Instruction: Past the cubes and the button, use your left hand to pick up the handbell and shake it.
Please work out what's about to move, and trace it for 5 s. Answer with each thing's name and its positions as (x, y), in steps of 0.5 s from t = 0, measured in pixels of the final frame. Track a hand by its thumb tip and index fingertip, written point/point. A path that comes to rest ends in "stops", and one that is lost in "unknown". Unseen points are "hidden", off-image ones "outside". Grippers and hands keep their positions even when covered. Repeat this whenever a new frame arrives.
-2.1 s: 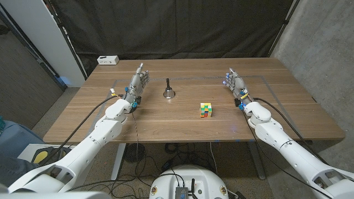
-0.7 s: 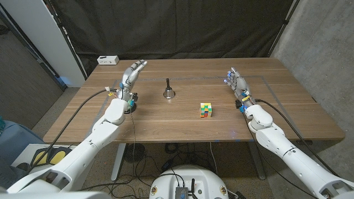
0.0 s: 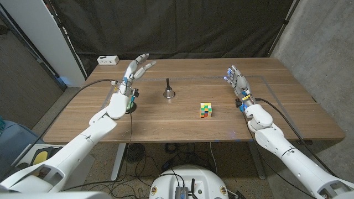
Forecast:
left robot hand: (155, 62)/(148, 54) (158, 64)/(150, 53) (161, 65)/(154, 53) (163, 66)/(157, 53) (165, 67)/(161, 54) (167, 70)/(165, 57) (170, 73)/(169, 61) (170, 76)/(172, 64) (169, 78)/(174, 67) (167, 80)/(173, 69) (166, 81)/(172, 72)

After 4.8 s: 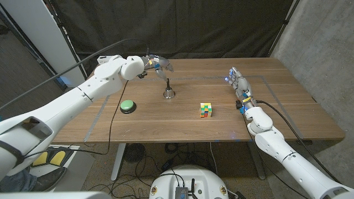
left robot hand: (166, 81)/(173, 71) (165, 82)/(172, 75) (166, 85)/(173, 78) (168, 86)/(174, 81) (168, 86)/(173, 82) (168, 87)/(173, 84) (168, 87)/(172, 85) stops

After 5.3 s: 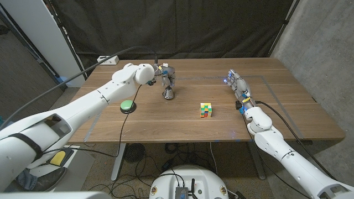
silver handbell with black handle: (169, 91) (168, 87) (165, 80) (160, 76) (163, 75) (172, 70) (178, 65) (176, 63) (170, 67) (163, 71) hidden
left robot hand: (168, 86)/(171, 86) (167, 82)/(170, 82) (164, 76)/(167, 76) (159, 72)/(163, 71) (161, 70)/(165, 69) (166, 67)/(170, 64) (170, 62)/(173, 59) (168, 60)/(171, 57) (164, 64)/(167, 61) (154, 67)/(157, 65) (143, 66)/(145, 63)

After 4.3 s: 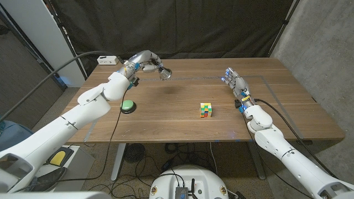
silver handbell with black handle: (163, 71) hidden hidden hidden hidden (141, 77) (159, 80) (176, 75) (184, 70) (180, 66) (173, 71)
left robot hand: (158, 68)/(161, 66) (147, 66)/(149, 63) (136, 65)/(137, 61) (128, 61)/(128, 57) (128, 65)/(128, 62) (138, 73)/(141, 70) (155, 76)/(159, 75) (169, 71)/(173, 69) (175, 66)/(178, 63) (172, 64)/(174, 60) (166, 67)/(170, 65)

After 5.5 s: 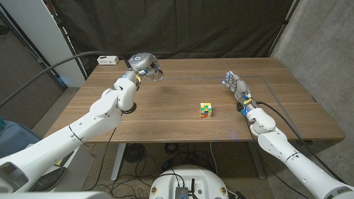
silver handbell with black handle: (155, 72) hidden hidden hidden hidden hidden hidden (168, 81) (167, 82) (164, 84) (162, 85)
left robot hand: (153, 71)/(157, 68) (141, 76)/(143, 73) (128, 67)/(129, 63) (116, 60)/(116, 56) (117, 65)/(119, 62) (133, 69)/(136, 66) (148, 72)/(152, 70) (164, 75)/(168, 74) (163, 76)/(167, 74) (162, 78)/(166, 77) (160, 80)/(164, 79)

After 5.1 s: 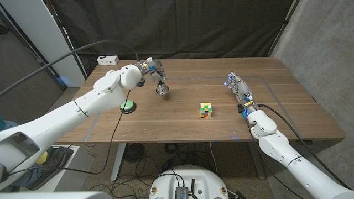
silver handbell with black handle: (161, 86) (160, 87) (161, 88) (161, 89) (161, 91) stops
left robot hand: (159, 80)/(163, 79) (159, 81)/(163, 81) (160, 83)/(163, 82) (160, 84)/(164, 83) (160, 85)/(164, 85) (161, 86)/(164, 85) (161, 87)/(164, 86) stops

